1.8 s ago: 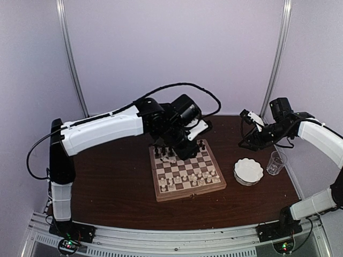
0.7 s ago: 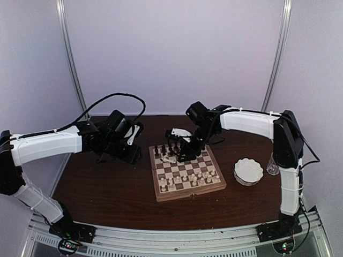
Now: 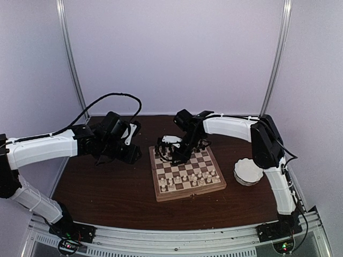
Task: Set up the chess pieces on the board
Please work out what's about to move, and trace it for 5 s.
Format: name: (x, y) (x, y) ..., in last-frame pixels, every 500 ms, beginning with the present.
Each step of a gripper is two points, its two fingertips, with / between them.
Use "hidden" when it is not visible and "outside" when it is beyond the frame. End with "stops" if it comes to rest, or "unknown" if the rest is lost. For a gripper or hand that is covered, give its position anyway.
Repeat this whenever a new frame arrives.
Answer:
white chess king: (170, 161) (170, 160) (172, 156) (174, 154) (176, 153) (178, 150) (185, 152) (194, 161) (197, 168) (197, 171) (197, 171)
white chess bishop: (165, 160) (165, 160) (165, 160) (165, 160) (165, 160) (165, 159) (166, 155) (163, 150) (165, 149) (176, 151) (186, 159)
robot's left gripper: (132, 152)/(141, 155) (131, 153)/(140, 156) (139, 156)/(147, 159) (161, 157)/(168, 158) (168, 155)/(174, 157) (174, 155)/(175, 156) (171, 157)/(172, 158) (166, 153)/(168, 154) (168, 154)/(170, 154) (180, 158)/(181, 159) (191, 167)/(191, 167)
robot's right gripper: (174, 165)/(176, 158) (174, 164)/(175, 161) (180, 167)/(181, 165) (184, 158)/(184, 155) (185, 155)/(185, 153) (185, 155)/(185, 153) (199, 154)/(199, 152) (202, 167)/(202, 165) (204, 167)/(205, 163) (199, 142)/(199, 135) (192, 148)/(189, 143)

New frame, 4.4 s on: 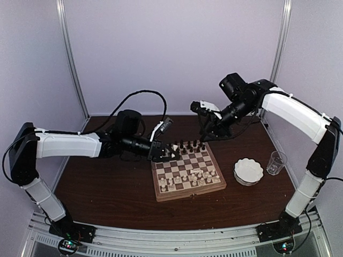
white chess bishop: (175, 150) (186, 159) (186, 157) (186, 154) (186, 146) (187, 137) (188, 131) (188, 132) (189, 131) (189, 132) (184, 125)
robot's left gripper: (179, 157)/(179, 158) (190, 167)/(190, 168) (192, 164)/(192, 165) (192, 162)/(192, 163) (188, 158)/(190, 161) (188, 157)/(194, 162) (182, 142)/(189, 144) (185, 132)/(188, 132) (187, 132)/(190, 133) (189, 134)/(190, 134) (178, 130)/(179, 130)
robot's right gripper: (201, 141)/(200, 134) (193, 147)/(190, 141) (190, 151)/(187, 148) (188, 153)/(186, 151) (185, 149)/(185, 149) (189, 129)/(189, 130) (190, 126)/(190, 127) (191, 126)/(190, 127) (191, 126)/(191, 127) (191, 127)/(191, 127) (220, 108)/(218, 109)

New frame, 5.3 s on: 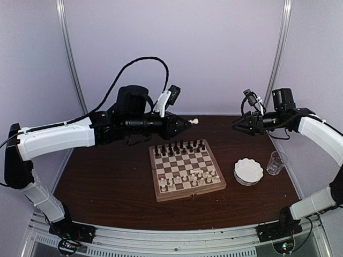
white chess bishop: (193, 122) (188, 155) (185, 176) (186, 181) (187, 182) (181, 184) stops
robot's left gripper: (188, 125)/(190, 126) (179, 170)/(181, 171) (182, 176)/(184, 177) (184, 181)/(185, 182) (184, 182)/(185, 183) (177, 184)/(179, 186) (176, 184)/(178, 185) (176, 183)/(178, 185) (176, 182)/(179, 186) (175, 167)/(179, 172) (190, 154)/(194, 160)
robot's right gripper: (232, 126)/(232, 123) (233, 133)/(235, 128) (234, 134)/(235, 128) (234, 134)/(235, 128) (234, 134)/(235, 128) (234, 134)/(235, 128) (234, 134)/(235, 128) (234, 134)/(235, 128) (234, 134)/(235, 128) (234, 136)/(236, 130) (235, 139)/(236, 133)

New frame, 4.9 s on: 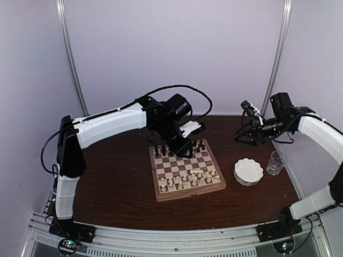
white chess king: (197, 171) (197, 171) (197, 171) (197, 171) (197, 171) (196, 154) (194, 125) (202, 132) stops
robot's left gripper: (186, 153)/(191, 158) (193, 161)/(196, 166) (193, 165)/(196, 170) (189, 168)/(192, 173) (191, 170)/(193, 173) (189, 168)/(190, 170) (187, 129)/(189, 130) (196, 137)/(198, 139) stops
robot's right gripper: (235, 139)/(236, 133) (235, 140)/(236, 134) (235, 141)/(236, 135) (235, 141)/(236, 135) (235, 141)/(236, 135) (235, 140)/(237, 134) (229, 119)/(232, 118) (206, 125)/(208, 127) (202, 130)/(204, 131) (202, 129)/(202, 129) (201, 128)/(202, 129)

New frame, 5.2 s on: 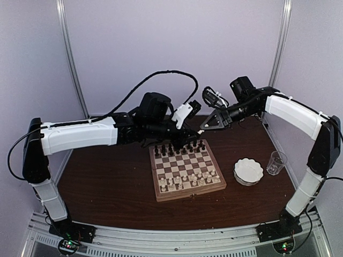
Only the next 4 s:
white chess king: (202, 130) (206, 137) (192, 169) (188, 177) (188, 178) (187, 180) stops
robot's left gripper: (197, 134)/(199, 137) (174, 130)/(183, 139) (137, 118)/(147, 120) (138, 125)/(147, 127) stops
robot's right gripper: (201, 128)/(201, 129) (206, 135)/(207, 134) (191, 168)/(191, 166) (188, 178)/(187, 176) (188, 179)/(187, 176) (186, 182)/(186, 179) stops

